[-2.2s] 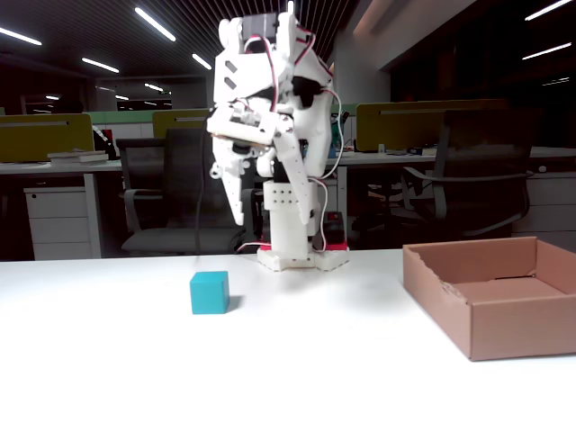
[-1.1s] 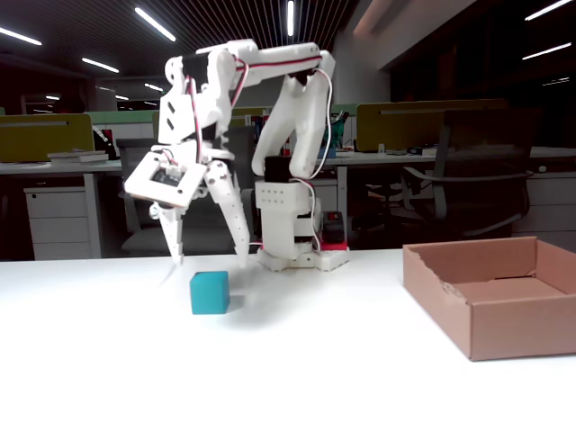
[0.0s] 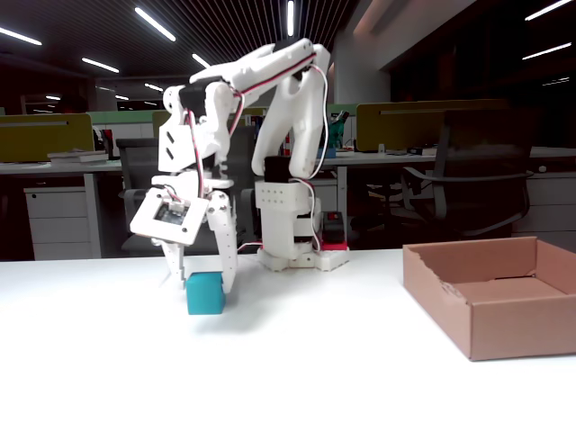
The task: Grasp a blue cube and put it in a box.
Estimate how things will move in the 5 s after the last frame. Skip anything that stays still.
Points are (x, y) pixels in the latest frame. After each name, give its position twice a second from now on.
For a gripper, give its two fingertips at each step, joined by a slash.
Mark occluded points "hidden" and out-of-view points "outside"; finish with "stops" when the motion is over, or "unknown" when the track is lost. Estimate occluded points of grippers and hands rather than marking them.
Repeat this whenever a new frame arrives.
blue cube: (205, 293) (215, 271) (225, 249) (271, 219) (372, 177) (476, 164) (508, 224) (513, 262) (512, 286) stops
white robot gripper: (182, 288)/(227, 292) (192, 267)/(238, 270) (203, 245)/(248, 248) (248, 217)/(295, 217) (346, 178)/(397, 173) (454, 166)/(498, 145) (488, 226)/(532, 206) (495, 264)/(537, 245) (494, 289)/(537, 272) (488, 285)/(542, 270) (480, 258)/(535, 244)

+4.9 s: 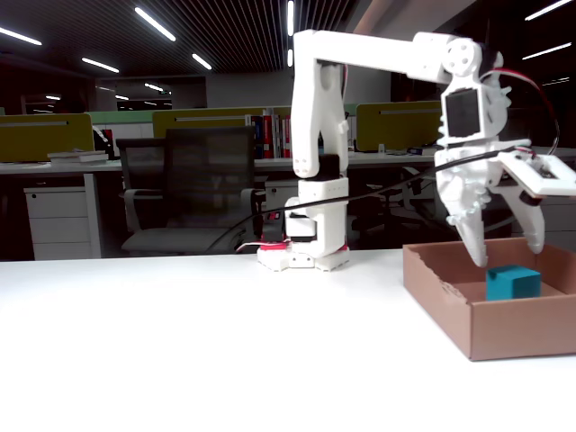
white robot gripper: (481, 266)/(537, 252) (472, 230)/(528, 214) (464, 195)/(518, 176) (455, 160)/(508, 138) (428, 175)/(484, 151) (401, 190)/(459, 165) (374, 205)/(435, 179) (377, 225)/(433, 201) (382, 243)/(436, 220) (389, 257)/(440, 234) (400, 255)/(445, 233)

